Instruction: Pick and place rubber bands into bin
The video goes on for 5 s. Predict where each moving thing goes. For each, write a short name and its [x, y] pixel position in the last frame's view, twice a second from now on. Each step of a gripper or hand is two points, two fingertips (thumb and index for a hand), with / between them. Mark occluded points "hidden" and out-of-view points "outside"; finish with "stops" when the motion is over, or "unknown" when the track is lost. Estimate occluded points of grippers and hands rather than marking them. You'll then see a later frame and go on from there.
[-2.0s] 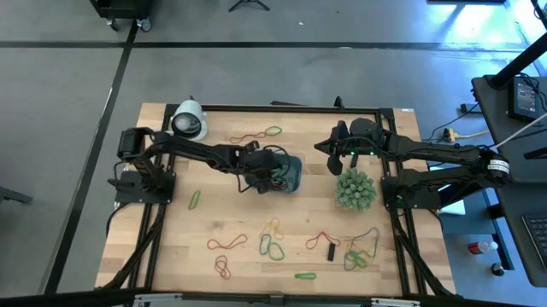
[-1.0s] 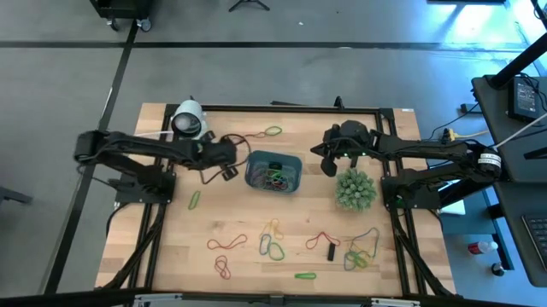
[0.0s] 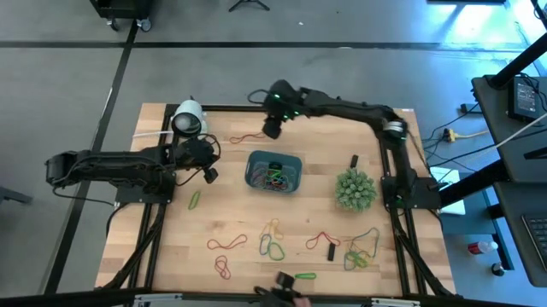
human hand: [291, 304]/[295, 298] [283, 300]/[277, 285] [285, 302]/[279, 287] [281, 301]/[275, 287] [278, 300]/[273, 288] [277, 300]/[274, 288] [277, 300]/[275, 287] [275, 301]/[270, 289] stops
robot's right gripper: [264, 121]/[267, 115] [256, 129]/[257, 124] [260, 137]/[260, 134] [258, 140]/[259, 134] [258, 138]/[258, 134] [258, 136]/[258, 134] [257, 136]/[258, 131] [255, 135]/[255, 134] [255, 135]/[255, 133] [253, 141]/[254, 134] [255, 142]/[255, 135]

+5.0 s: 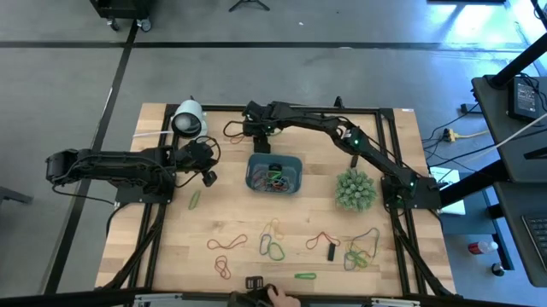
robot's left gripper: [218, 163]/[218, 163] [218, 163]/[218, 163] [218, 163]/[218, 163] [218, 163]/[218, 163] [218, 163]/[218, 163] [221, 160]/[222, 160] [226, 151]/[229, 156] [238, 131]/[244, 139] [246, 129]/[251, 135] [245, 136]/[246, 136] [250, 133]/[250, 133]
robot's right gripper: [255, 142]/[255, 135] [254, 142]/[255, 135] [250, 140]/[253, 132] [249, 135]/[252, 128] [251, 139]/[255, 134] [257, 131]/[257, 131] [282, 137]/[282, 137] [300, 150]/[300, 150] stops

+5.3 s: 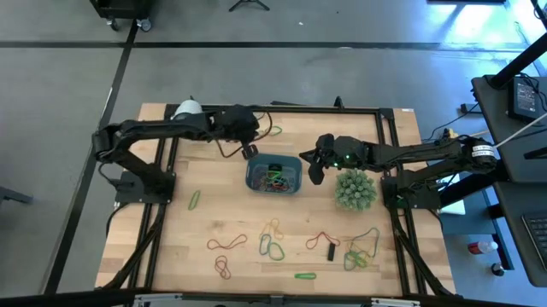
red rubber band: [248, 136] [248, 136] [248, 136] [245, 136] [242, 136] hidden [269, 177] hidden [263, 177] [260, 176] [257, 175]
robot's left gripper: [258, 134]/[258, 134] [243, 132]/[245, 135] [241, 139]/[244, 144] [241, 144]/[241, 144] [255, 138]/[255, 138] [270, 164]/[270, 164] [271, 175]/[271, 175] [270, 174]/[271, 179] [271, 166]/[272, 174] [263, 149]/[266, 157] [255, 153]/[257, 159]

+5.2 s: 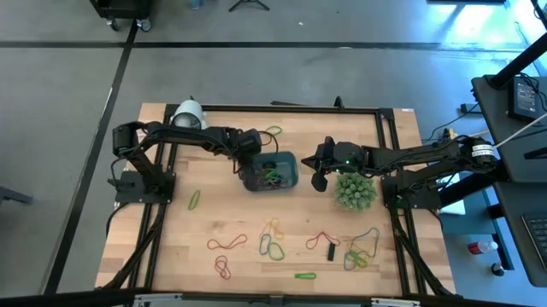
twisted green rubber band: [356, 259] [356, 259] [356, 259] [356, 259] [356, 259] [356, 259] [356, 259] [356, 259] [356, 259] [356, 258] [326, 227]
robot's left gripper: [249, 155]/[250, 162] [253, 150]/[255, 156] [255, 142]/[257, 147] [235, 159]/[236, 162] [228, 181]/[228, 181] [232, 179]/[232, 179] stops
robot's right gripper: [301, 162]/[301, 161] [301, 162]/[301, 161] [301, 162]/[301, 161] [301, 162]/[301, 162] [308, 173]/[308, 172] [347, 233]/[347, 233] [356, 258]/[360, 255] [363, 261]/[367, 257] [366, 259]/[366, 259] [364, 246]/[364, 246] [314, 207]/[314, 207]

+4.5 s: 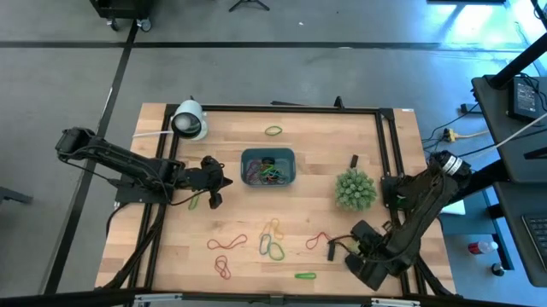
twisted green rubber band: [356, 258] [326, 227] [295, 197] [265, 166] [267, 167] stops
robot's left gripper: [233, 182]/[233, 182] [233, 182]/[234, 182] [233, 185]/[233, 185] [233, 186]/[233, 186] [233, 186]/[233, 186] [233, 186]/[233, 186] [233, 187]/[233, 187] [234, 179]/[234, 179] [234, 182]/[234, 183] [212, 190]/[212, 191] [201, 196]/[205, 200]
robot's right gripper: [364, 246]/[364, 246] [314, 207]/[314, 207] [283, 157]/[283, 157] [276, 163]/[276, 162] [278, 167]/[283, 161] [282, 160]/[287, 154] [291, 165]/[291, 165] [305, 189]/[305, 189] [302, 196]/[302, 196] stops

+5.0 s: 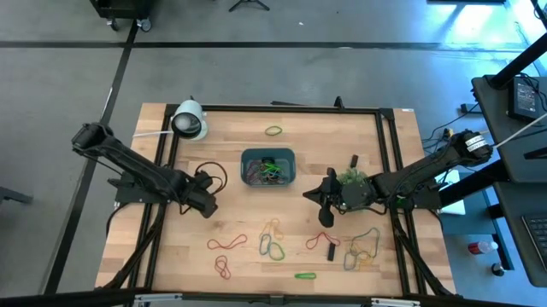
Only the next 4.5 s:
robot's left gripper: [201, 196]/[205, 200] [190, 201]/[194, 204] [199, 198]/[199, 198] [236, 174]/[236, 174] [265, 167]/[265, 167] [264, 168]/[265, 171] [259, 163]/[261, 168] [235, 184]/[235, 184] [227, 192]/[227, 192] [225, 189]/[225, 189]
robot's right gripper: [303, 197]/[303, 196] [303, 197]/[303, 196] [303, 196]/[303, 195] [302, 194]/[303, 193] [302, 192]/[302, 191] [302, 192]/[302, 191] [303, 192]/[303, 192] [303, 192]/[303, 192] [312, 205]/[313, 205] [342, 249]/[342, 248]

